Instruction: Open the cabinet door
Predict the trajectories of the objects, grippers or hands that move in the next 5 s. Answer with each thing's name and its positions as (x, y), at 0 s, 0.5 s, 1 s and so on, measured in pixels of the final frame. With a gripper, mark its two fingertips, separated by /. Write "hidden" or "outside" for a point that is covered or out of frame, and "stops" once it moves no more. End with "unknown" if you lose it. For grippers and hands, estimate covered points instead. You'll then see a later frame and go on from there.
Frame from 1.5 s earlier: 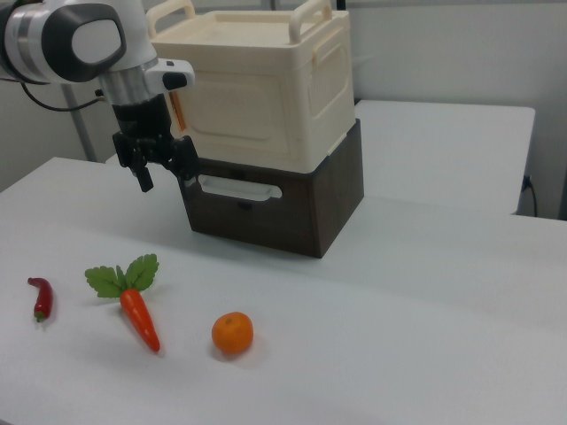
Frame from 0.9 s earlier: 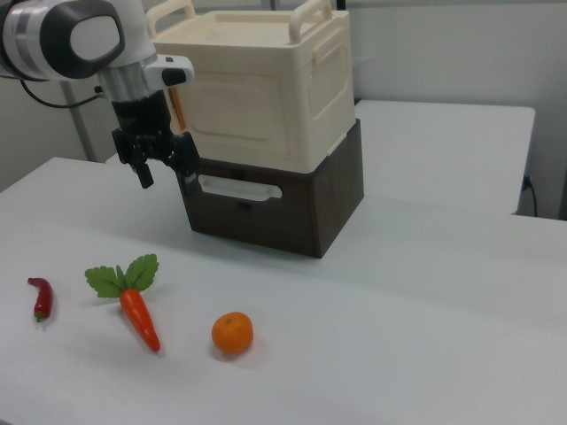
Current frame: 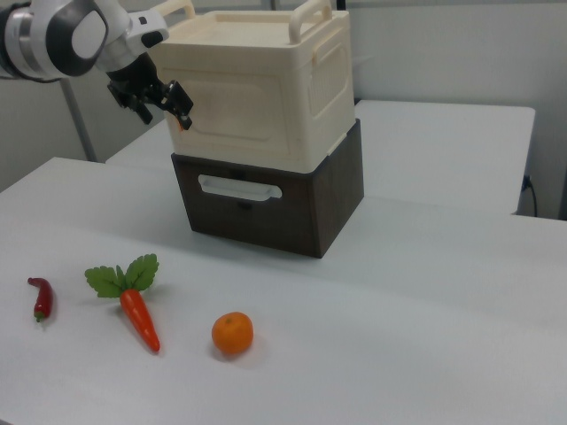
gripper: (188, 126)/(152, 121) (198, 112)/(163, 110) (190, 113)/(170, 112) (183, 122)/(175, 122) (182, 121)/(175, 120) (187, 122)/(170, 120) (189, 121)/(173, 119) (189, 120)/(171, 119) (182, 112)/(168, 112) (181, 115)/(176, 115) (175, 121)/(170, 121)

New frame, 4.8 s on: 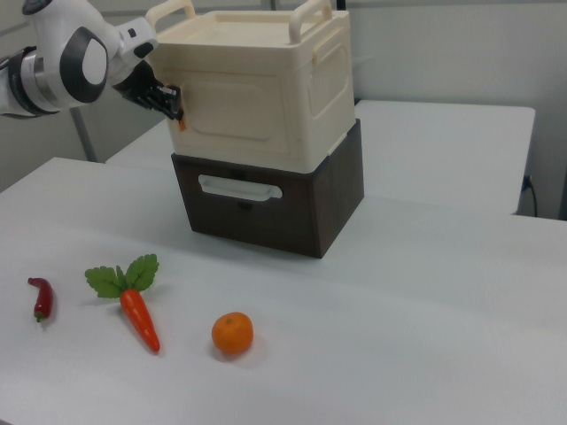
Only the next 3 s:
cream cabinet door with orange handle: (225, 112) (221, 115) (218, 117) (217, 119) (217, 126) (216, 134) (216, 138)
gripper: (180, 116)/(176, 116) (175, 134)/(161, 133) (166, 109)/(133, 107) (162, 63)/(127, 60) (172, 78)/(138, 74) (171, 95)/(136, 95) (171, 124)/(136, 125)

